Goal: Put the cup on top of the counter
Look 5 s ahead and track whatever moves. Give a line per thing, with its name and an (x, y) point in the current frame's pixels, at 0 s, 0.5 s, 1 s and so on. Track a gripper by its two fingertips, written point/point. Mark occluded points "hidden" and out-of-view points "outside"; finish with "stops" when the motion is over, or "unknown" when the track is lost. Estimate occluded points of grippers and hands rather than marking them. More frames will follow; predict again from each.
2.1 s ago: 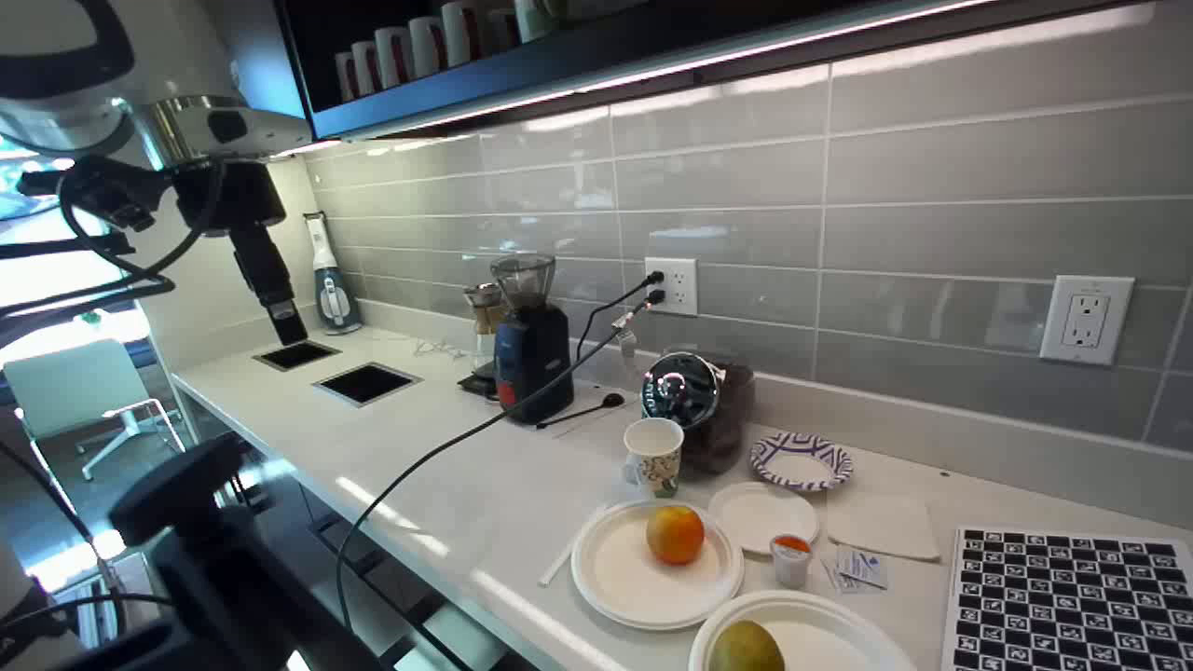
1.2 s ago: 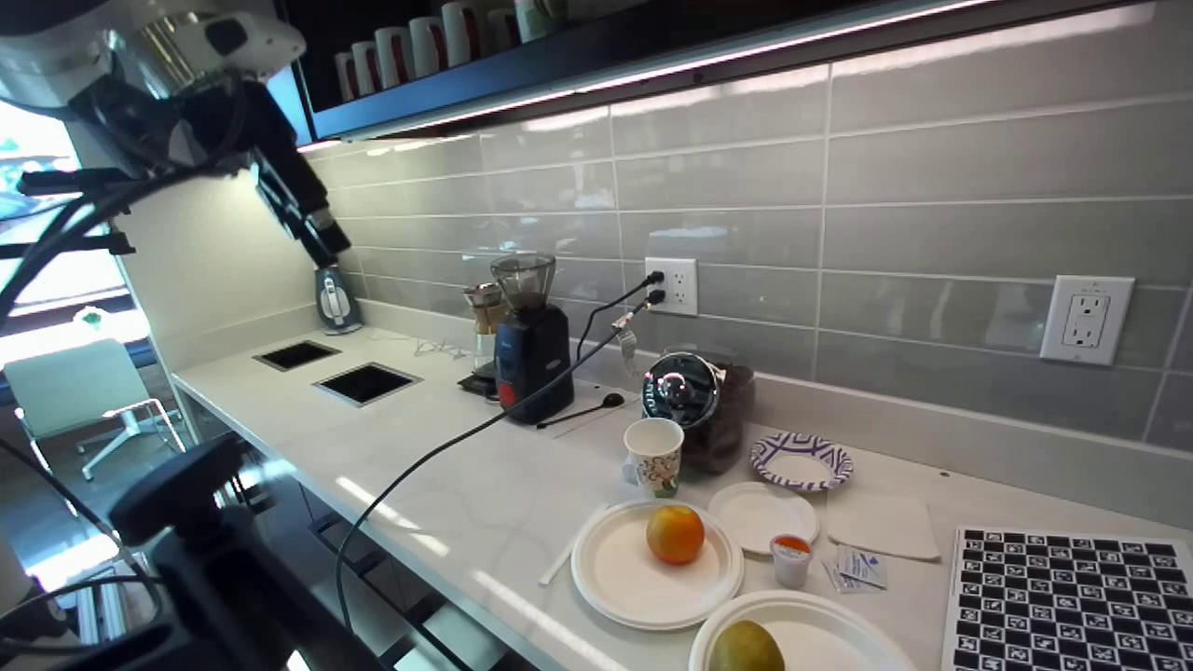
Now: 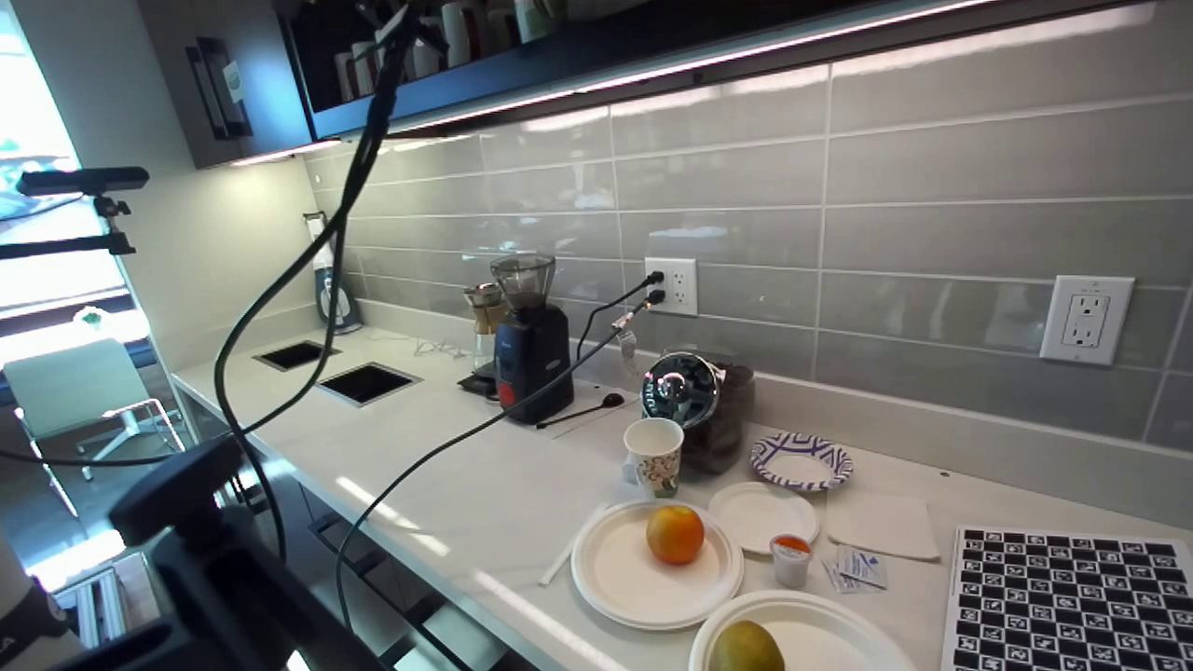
gripper: (485, 2)/(449, 49) outside/(459, 39) outside/(459, 25) outside/(468, 13) outside/(485, 21) (536, 4)/(501, 31) (544, 14)/(509, 38) (554, 21)/(518, 44) (558, 26)/(522, 47) stops

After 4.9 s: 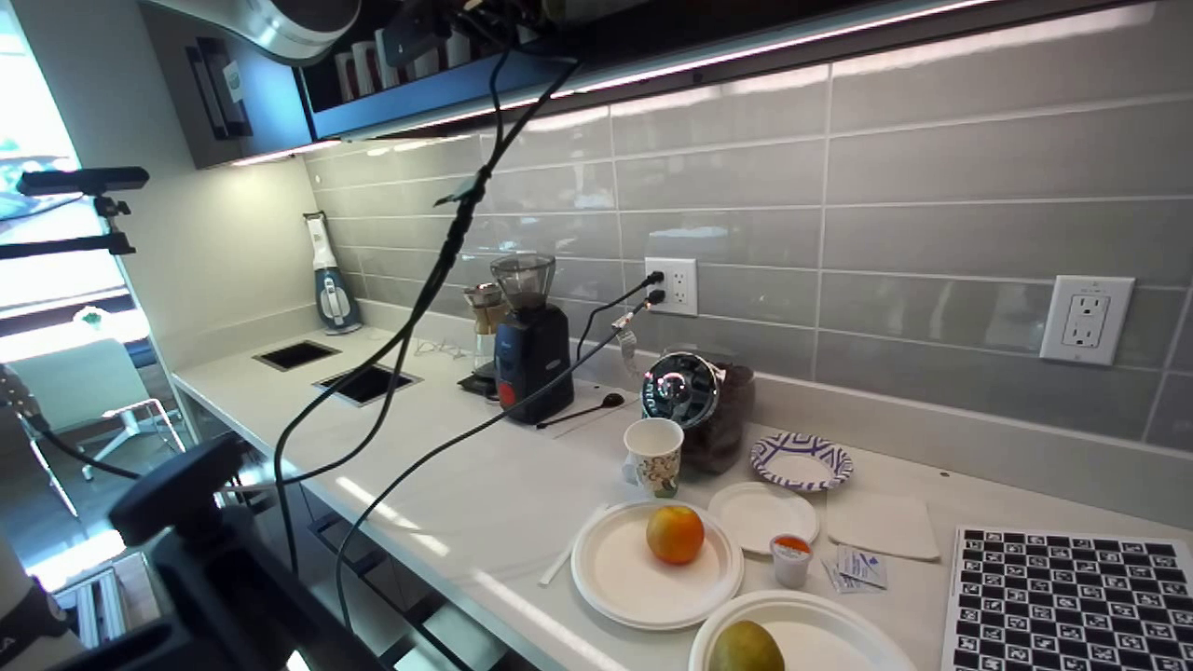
patterned paper cup: (539, 4) (538, 2) (526, 2) (507, 19) (488, 36) (476, 59) (487, 105) (506, 194) (518, 277) (518, 296) (519, 306)
gripper: (554, 35)/(529, 47) (557, 28)/(532, 41) (542, 25)/(517, 38) (509, 30)/(486, 41) (484, 50)/(464, 60) (479, 90)/(460, 98) (482, 106)/(463, 112) (509, 252)/(489, 246) (517, 318)/(494, 312) (516, 333)/(493, 326) (520, 346)/(498, 337)

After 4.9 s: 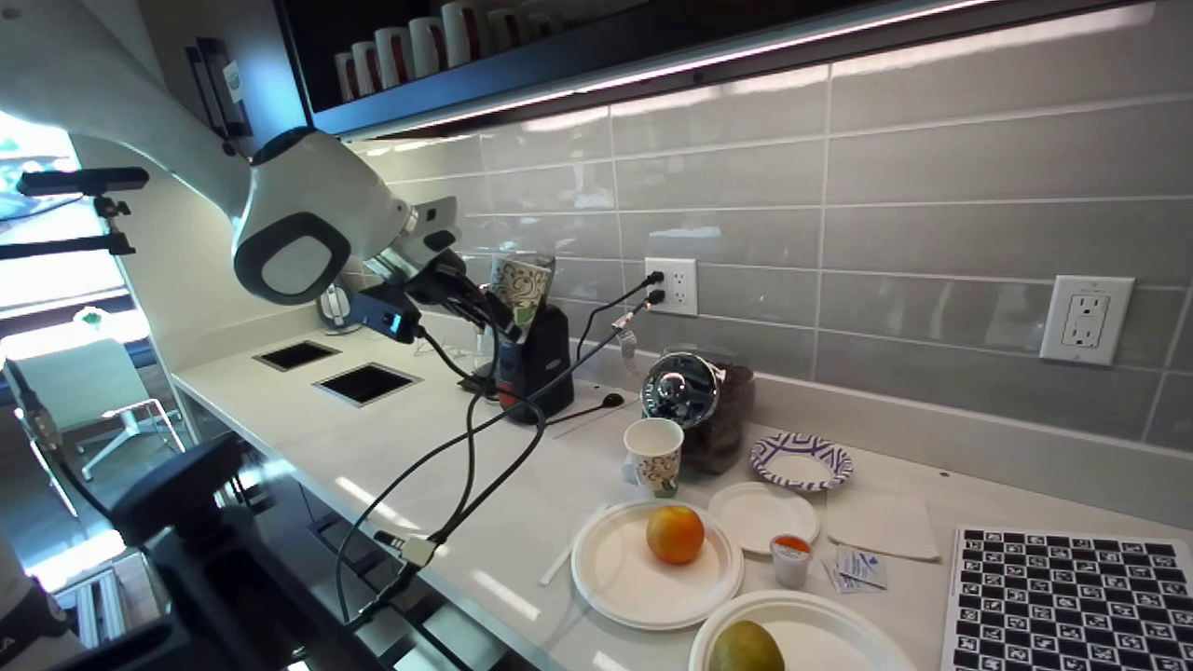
patterned paper cup: (518, 300) (522, 324) (518, 346) (521, 371) (544, 406) (564, 433) (569, 438) (576, 449) stops
gripper: (516, 336)/(493, 328) (526, 361)/(506, 352) (501, 391)/(486, 376) (499, 398)/(485, 381) (528, 456)/(519, 437) (551, 473)/(541, 455) (555, 474)/(544, 456) (563, 488)/(553, 469) (567, 492)/(556, 473) stops

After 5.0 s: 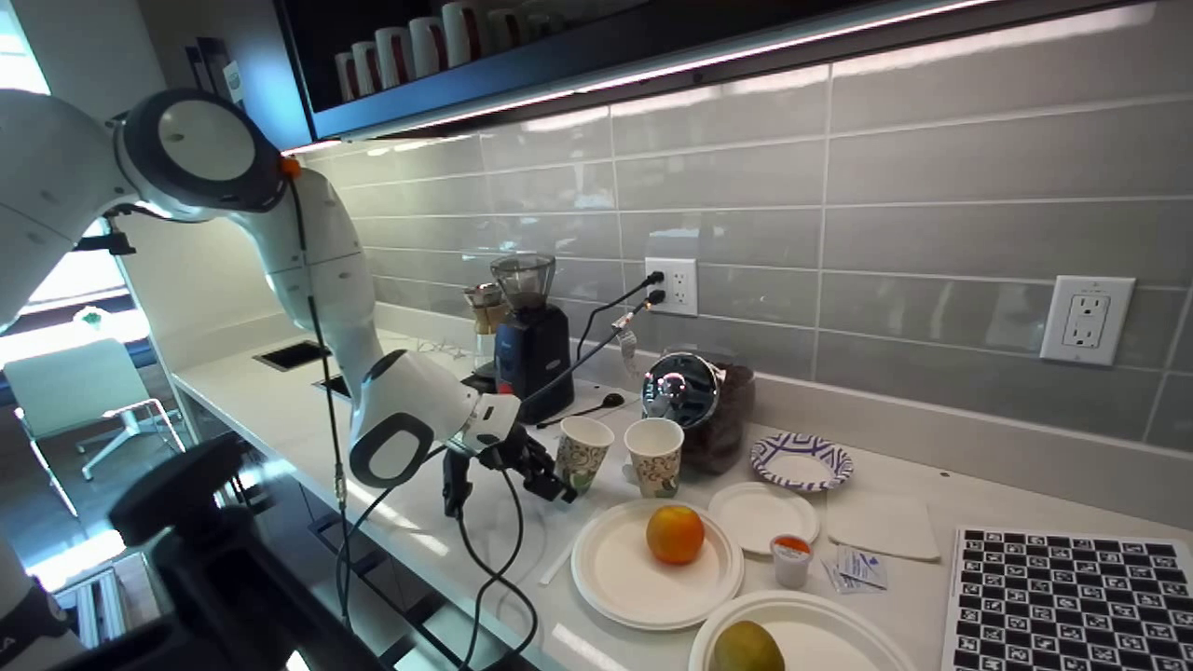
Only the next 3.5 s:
gripper: (572, 494)/(562, 474) (562, 506)/(549, 476) (548, 499)/(536, 469) (529, 497)/(520, 466) (505, 497)/(499, 469) (502, 464)/(494, 442) (495, 432)/(487, 414) (484, 412)/(476, 396)

